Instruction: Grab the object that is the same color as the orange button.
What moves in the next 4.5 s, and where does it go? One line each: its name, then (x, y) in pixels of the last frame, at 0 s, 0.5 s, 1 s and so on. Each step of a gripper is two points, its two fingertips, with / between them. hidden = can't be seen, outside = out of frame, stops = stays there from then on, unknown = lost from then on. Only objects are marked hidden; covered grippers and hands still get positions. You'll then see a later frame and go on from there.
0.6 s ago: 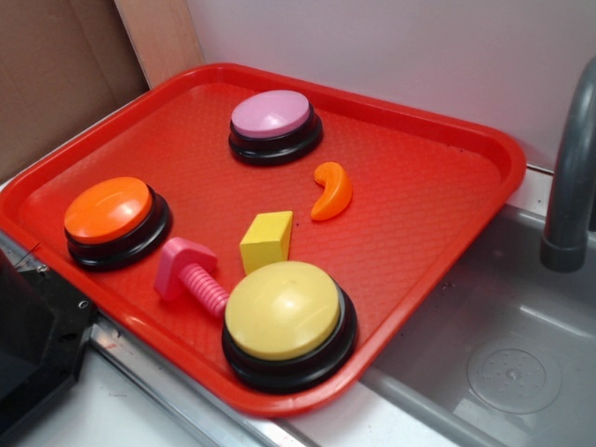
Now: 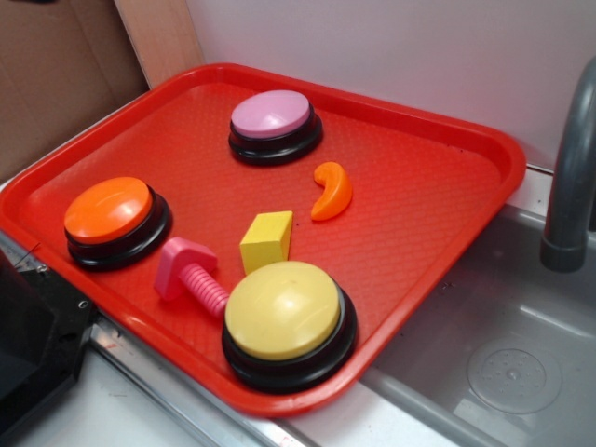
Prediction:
orange curved plastic toy: (332, 191) (332, 191) (332, 191) (332, 191) (335, 190) (337, 189) (333, 191) (316, 176) (276, 86) (244, 15)
robot's right gripper: (3, 3)/(54, 15) (151, 91)/(213, 105) (275, 181)/(336, 200) (305, 213)/(368, 231) (316, 207)/(378, 222) (331, 211)/(373, 220) (329, 213)/(364, 221) (306, 211)/(340, 222) (277, 109)/(312, 113) (227, 22)/(263, 15)

